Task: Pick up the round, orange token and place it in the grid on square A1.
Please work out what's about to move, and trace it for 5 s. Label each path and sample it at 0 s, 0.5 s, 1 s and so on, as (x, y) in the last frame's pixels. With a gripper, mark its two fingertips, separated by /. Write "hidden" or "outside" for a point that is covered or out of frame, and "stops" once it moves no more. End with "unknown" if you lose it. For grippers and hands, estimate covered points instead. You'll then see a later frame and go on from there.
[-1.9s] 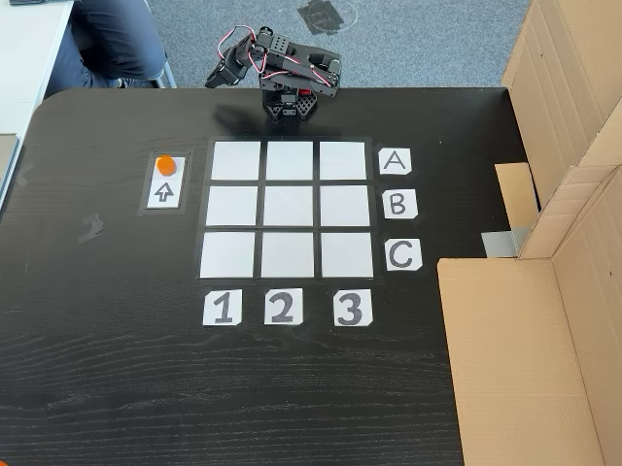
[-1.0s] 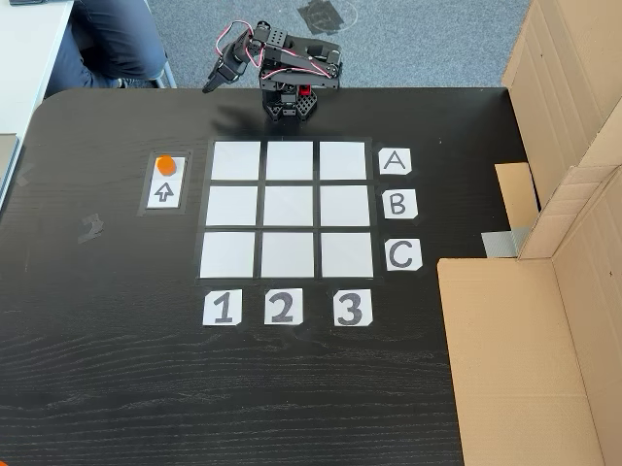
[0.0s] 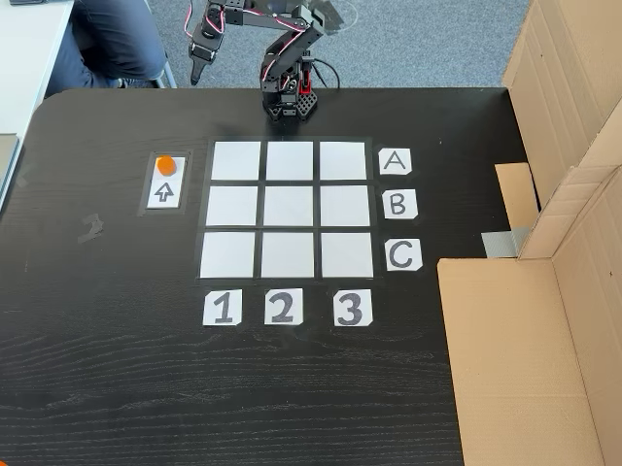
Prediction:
round orange token: (166, 165) (166, 165) (166, 165) (166, 165) (166, 165) (166, 165) (166, 165) (166, 165) (166, 164) (165, 164) (155, 148)
gripper: (197, 79)/(201, 68) (190, 97)/(192, 87) (184, 120)/(183, 109) (178, 141)/(176, 125) (172, 153)/(170, 135) (171, 163)/(169, 144) (172, 165)/(169, 146) (167, 168)/(166, 149) (169, 170)/(167, 157) (167, 170)/(166, 159) (159, 154)/(158, 143)

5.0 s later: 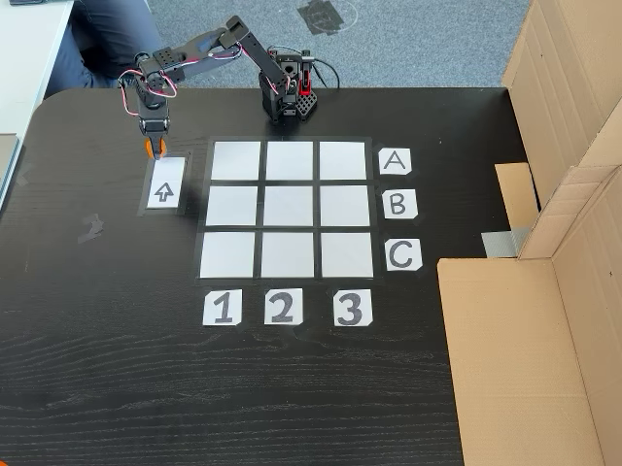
round orange token: (155, 148) (181, 131) (217, 128) (229, 135) (230, 143) (233, 150) (235, 154) stops
gripper: (159, 154)/(158, 143) (183, 137)/(181, 126) (220, 132)/(216, 122) (233, 139)/(229, 130) (233, 147)/(229, 138) (235, 155)/(230, 145) (240, 158)/(234, 148) (237, 157)/(228, 142) (228, 154)/(219, 139) (201, 136)/(195, 122) (175, 92)/(173, 79)

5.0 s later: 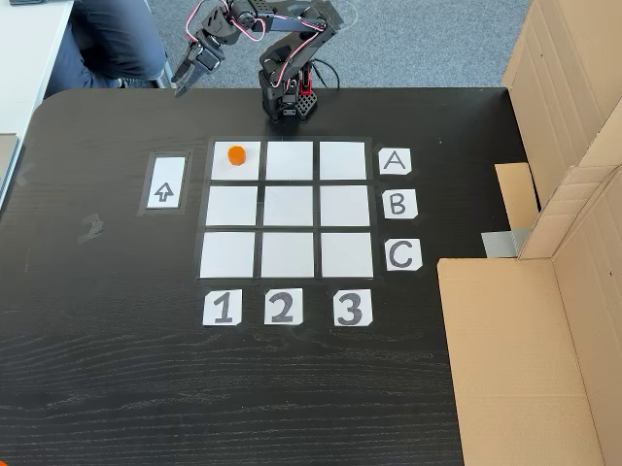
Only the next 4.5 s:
gripper: (175, 92)/(173, 79) (186, 82)/(187, 74) (190, 77)/(193, 69) (193, 87)/(195, 81) (199, 94)/(203, 88) (200, 88)/(204, 84) stops

